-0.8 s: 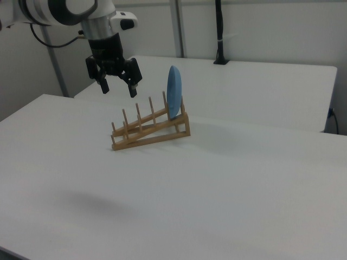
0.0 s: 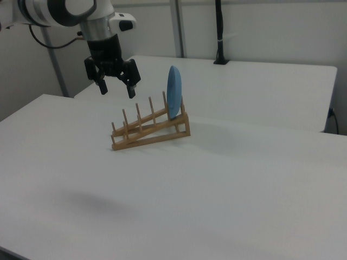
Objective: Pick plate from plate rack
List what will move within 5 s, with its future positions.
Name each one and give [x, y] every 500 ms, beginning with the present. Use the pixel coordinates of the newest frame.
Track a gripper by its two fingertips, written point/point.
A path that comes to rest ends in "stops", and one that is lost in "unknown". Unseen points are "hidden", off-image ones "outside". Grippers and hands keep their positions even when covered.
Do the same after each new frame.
blue plate: [174, 93] [174, 93] [174, 93] [174, 93] [174, 93] [174, 93] [174, 93] [174, 93] [174, 93] [175, 86] [175, 77]
gripper: [132, 97]/[107, 94] [132, 97]/[107, 94] [139, 93]/[110, 95] [166, 66]/[141, 69] [176, 78]/[156, 77] [182, 89]/[167, 86] [183, 87]/[170, 83] [187, 86]/[174, 81] [188, 88]/[180, 85] [185, 81]/[183, 80] [183, 70]/[182, 69]

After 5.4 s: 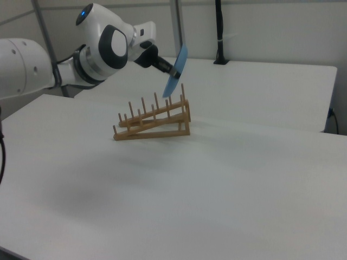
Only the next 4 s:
blue plate: [176, 71] [133, 107] [109, 139] [113, 168] [118, 184] [123, 188] stops
gripper: [179, 76]/[178, 75] [146, 102]/[145, 102] [130, 133]/[128, 133] [137, 167]/[135, 166] [146, 183]/[144, 183] [160, 184]/[142, 180] [151, 135]/[130, 125] [108, 106]/[93, 95] [118, 96]/[96, 90]

